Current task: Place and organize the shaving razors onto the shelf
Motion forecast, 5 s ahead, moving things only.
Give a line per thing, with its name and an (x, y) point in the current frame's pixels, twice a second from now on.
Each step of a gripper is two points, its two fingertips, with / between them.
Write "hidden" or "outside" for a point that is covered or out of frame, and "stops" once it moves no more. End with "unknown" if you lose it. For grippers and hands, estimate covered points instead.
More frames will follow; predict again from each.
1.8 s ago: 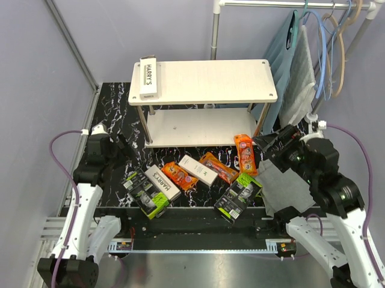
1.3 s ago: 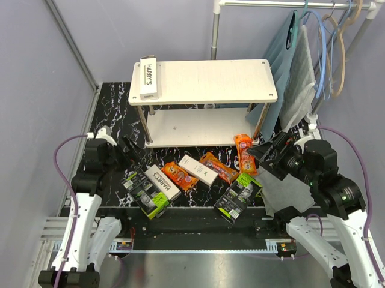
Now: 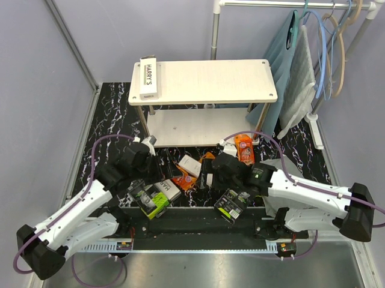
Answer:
robot's left gripper: (164, 179)/(181, 173) (165, 179)/(182, 173) (166, 181)/(183, 176) (167, 185)/(184, 180) (166, 189)/(183, 184) (165, 190)/(183, 185) (165, 191)/(183, 186) (165, 191)/(183, 187) (165, 192)/(182, 187) (164, 192)/(182, 188) (164, 188)/(181, 182)
robot's right gripper: (197, 182)/(216, 183) (191, 188)/(211, 189) (192, 182)/(212, 176) (200, 174)/(218, 168) (196, 180)/(213, 172) (194, 175)/(212, 168) (198, 176)/(215, 168) (200, 179)/(216, 172) (201, 179)/(214, 175) (203, 183)/(215, 180) (200, 181)/(213, 180)

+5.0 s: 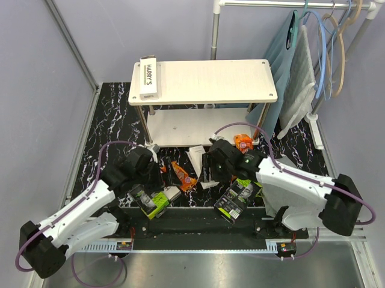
white razor box with H logo: (203, 167) (198, 179) (196, 181) (194, 182) (194, 182) (194, 186) (195, 189) (196, 190) (198, 190) (200, 191) (197, 188)
robot's left gripper: (164, 189)/(181, 183) (170, 179)/(184, 170) (176, 174)/(188, 166) (185, 174)/(192, 170) (188, 172)/(192, 169) (192, 179)/(195, 178) (197, 177)/(198, 177) (198, 177)/(198, 177) (194, 179)/(198, 180) (168, 182)/(185, 179) (145, 186)/(165, 180)
robot's right gripper: (201, 180)/(214, 179) (197, 194)/(210, 193) (194, 195)/(207, 193) (191, 194)/(203, 192) (190, 195)/(202, 193) (199, 193)/(213, 191) (199, 194)/(210, 193) (195, 192)/(199, 192) (200, 194)/(203, 193) (202, 196)/(206, 196) (197, 193)/(201, 192)

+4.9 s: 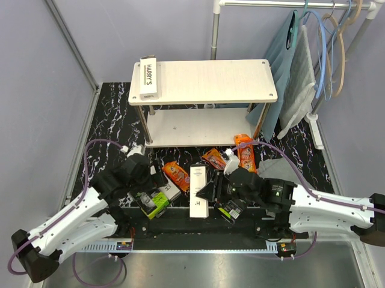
white razor box with H logo: (199, 191) (187, 161) (183, 114) (176, 82) (172, 71) (170, 73) (169, 75) stops
robot's left gripper: (147, 186)/(166, 181) (145, 188)/(165, 182) (148, 188)/(167, 183) (149, 188)/(168, 183) (151, 190)/(170, 185) stops
robot's right gripper: (199, 194)/(203, 194) (183, 170)/(188, 169) (183, 119)/(189, 119) (176, 85)/(181, 86) (175, 76)/(180, 78) (170, 76)/(173, 79) (167, 73)/(175, 79) (168, 69)/(179, 77) (173, 71)/(181, 77) (174, 73)/(178, 76) (175, 72)/(181, 77)

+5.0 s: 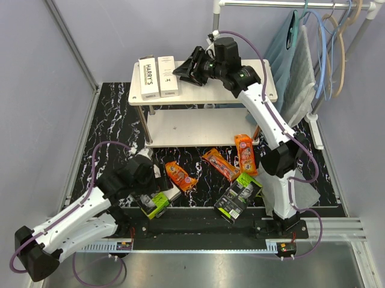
black and green razor pack: (146, 194) (146, 194) (146, 194) (146, 194) (146, 194) (145, 194) (145, 195) (142, 197) (138, 199) stops
robot's left gripper: (153, 189)/(172, 185) (152, 188)/(172, 185) (151, 189)/(170, 185) (152, 188)/(172, 183) (155, 187)/(175, 181) (161, 182)/(181, 174) (160, 186)/(178, 177) (155, 186)/(173, 176) (152, 184)/(170, 176) (153, 185)/(166, 179) (154, 185)/(166, 181)
robot's right gripper: (175, 73)/(181, 77) (179, 68)/(186, 73) (203, 101)/(211, 106) (204, 160)/(214, 162) (197, 170)/(208, 172) (201, 173)/(212, 175) (204, 174)/(215, 176) (205, 175)/(216, 178) stops

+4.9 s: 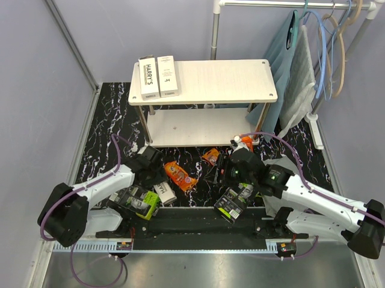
white Harry's box with dark end: (161, 186) (162, 180) (164, 176) (165, 174) (169, 173) (170, 174) (171, 176) (171, 178) (170, 173) (164, 158) (168, 116)
robot's left gripper: (154, 185)/(166, 180) (156, 180)/(166, 175) (158, 175)/(167, 170) (159, 173)/(169, 169) (164, 172)/(173, 168) (165, 173)/(175, 169) (160, 176)/(177, 169) (141, 175)/(160, 168) (123, 179)/(144, 170) (119, 181)/(141, 172) (119, 182)/(141, 173)
robot's right gripper: (205, 178)/(216, 180) (202, 178)/(213, 181) (181, 184)/(193, 185) (171, 188)/(185, 188) (171, 188)/(183, 188) (174, 188)/(179, 188) (174, 188)/(179, 188) (176, 189)/(180, 188) (177, 187)/(182, 187) (175, 177)/(179, 177) (170, 138)/(175, 137)

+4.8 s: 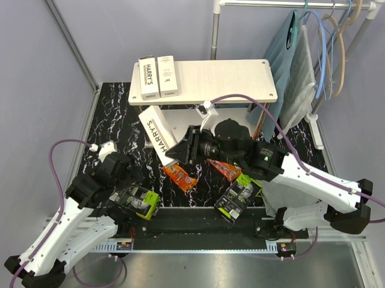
white Harry's box with dark end: (159, 136) (183, 79) (188, 68) (188, 67) (190, 71) (192, 72) (192, 72) (186, 73) (179, 76) stops
robot's right gripper: (168, 153)/(173, 152) (186, 97)/(191, 98) (197, 73)/(202, 75) (189, 79)/(193, 81) (182, 76)/(196, 84) (192, 76)/(209, 83) (190, 71)/(203, 76) (187, 73)/(195, 77) (181, 78)/(188, 82) (184, 77)/(199, 85) (208, 106)/(225, 112)

